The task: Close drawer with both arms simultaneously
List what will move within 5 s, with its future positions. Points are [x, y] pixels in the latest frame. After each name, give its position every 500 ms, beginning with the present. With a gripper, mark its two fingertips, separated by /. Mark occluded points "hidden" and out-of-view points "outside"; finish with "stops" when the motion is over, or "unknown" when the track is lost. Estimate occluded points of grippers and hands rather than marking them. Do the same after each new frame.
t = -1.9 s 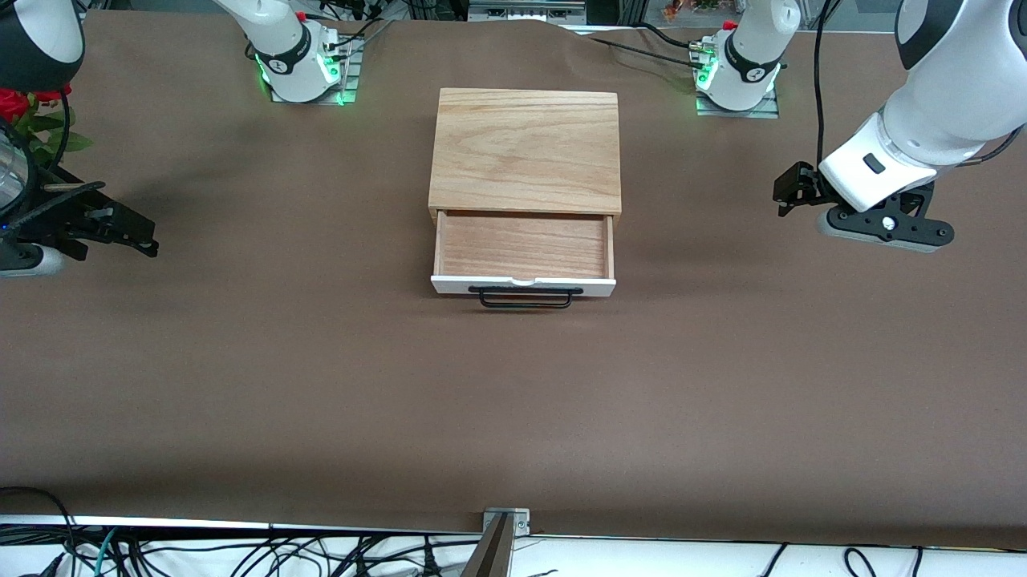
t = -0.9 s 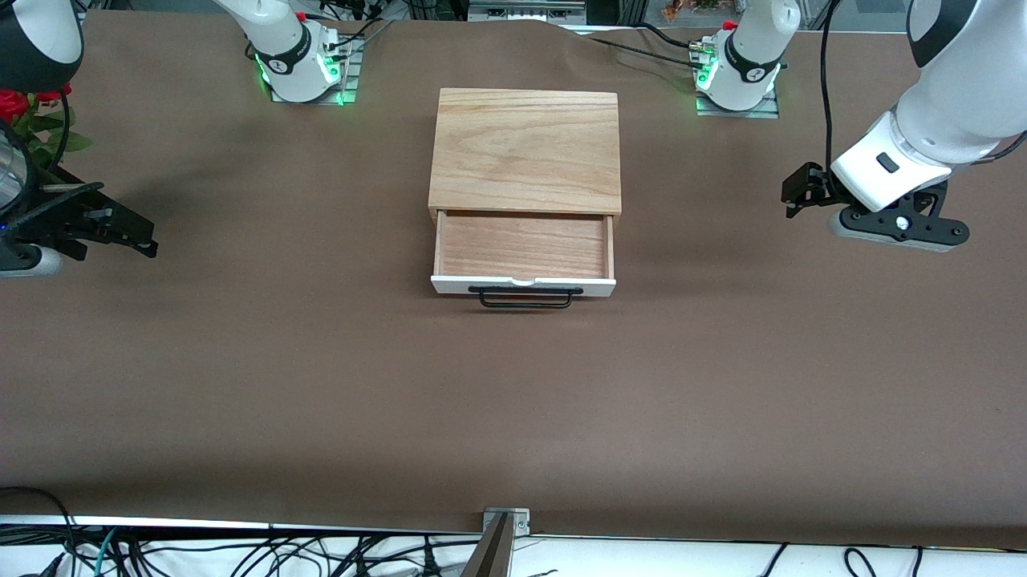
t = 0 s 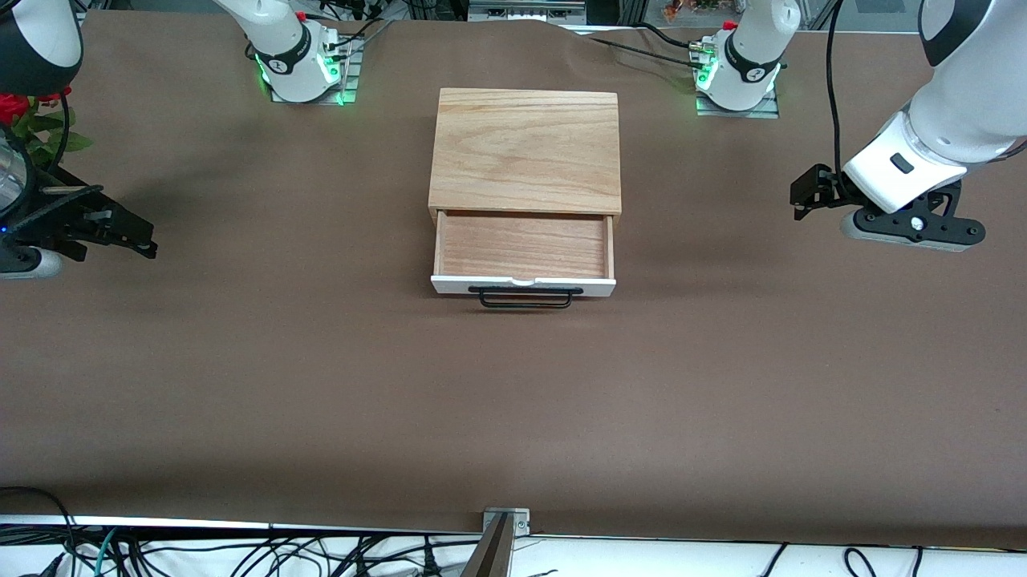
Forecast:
robot's left gripper: [798, 214]/[864, 222] [798, 214]/[864, 222] [798, 214]/[864, 222] [798, 214]/[864, 222] [798, 214]/[864, 222] [798, 214]/[864, 222] [731, 223]/[791, 239] [659, 281]/[709, 297] [616, 290]/[661, 305] [585, 294]/[627, 309] [565, 296]/[606, 311]
robot's right gripper: [88, 256]/[152, 253] [89, 256]/[153, 254] [90, 257]/[154, 255] [91, 257]/[155, 255] [134, 282]/[196, 275] [250, 328]/[305, 312] [335, 340]/[381, 325] [393, 340]/[434, 326] [419, 333]/[458, 320] [441, 326]/[479, 312] [455, 317]/[492, 303]

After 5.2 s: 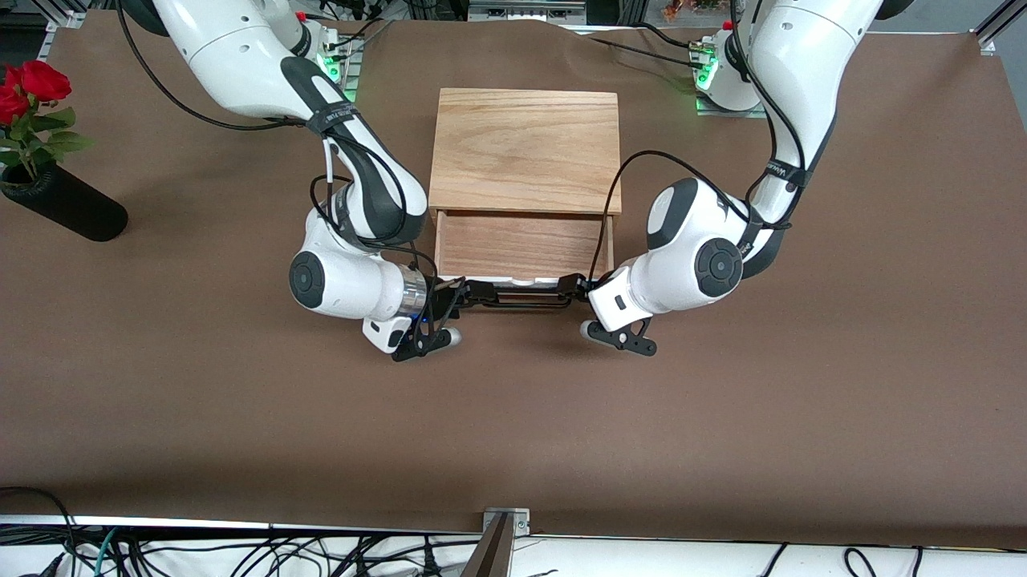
wooden drawer with white front: [525, 228] [525, 226] [525, 220] [525, 204] [525, 188] [526, 171] stops
robot's left gripper: [560, 294]/[600, 309] [560, 294]/[600, 308] [560, 289]/[600, 302] [563, 273]/[604, 285] [567, 250]/[608, 260] [569, 233]/[610, 244] [572, 223]/[613, 234] [576, 224]/[617, 234] [611, 242]/[655, 252] [678, 280]/[728, 288] [750, 279]/[813, 287]
robot's right gripper: [459, 314]/[495, 300] [462, 302]/[498, 289] [463, 295]/[498, 283] [471, 283]/[506, 269] [470, 261]/[504, 247] [464, 243]/[498, 228] [461, 232]/[495, 217] [462, 232]/[495, 217] [468, 266]/[501, 247] [403, 329]/[444, 304] [286, 370]/[335, 353]

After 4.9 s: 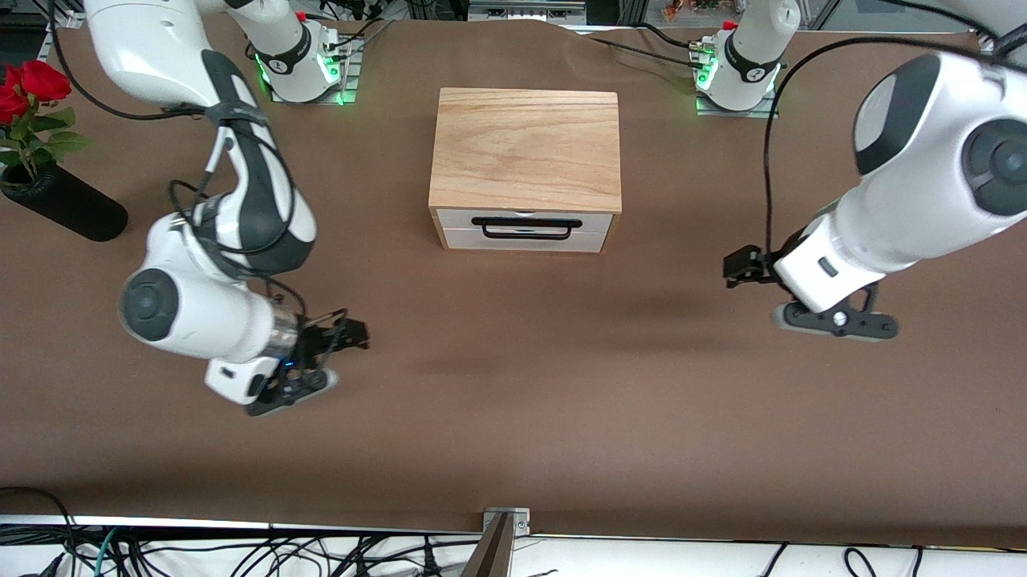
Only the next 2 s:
robot's left gripper: [732, 280]/[793, 289] [815, 255]/[885, 256] [830, 230]/[896, 232] [823, 213]/[889, 215] unknown
robot's right gripper: [312, 365]/[358, 346] [169, 366]/[229, 353] [88, 287]/[156, 277] [94, 264]/[160, 261] unknown

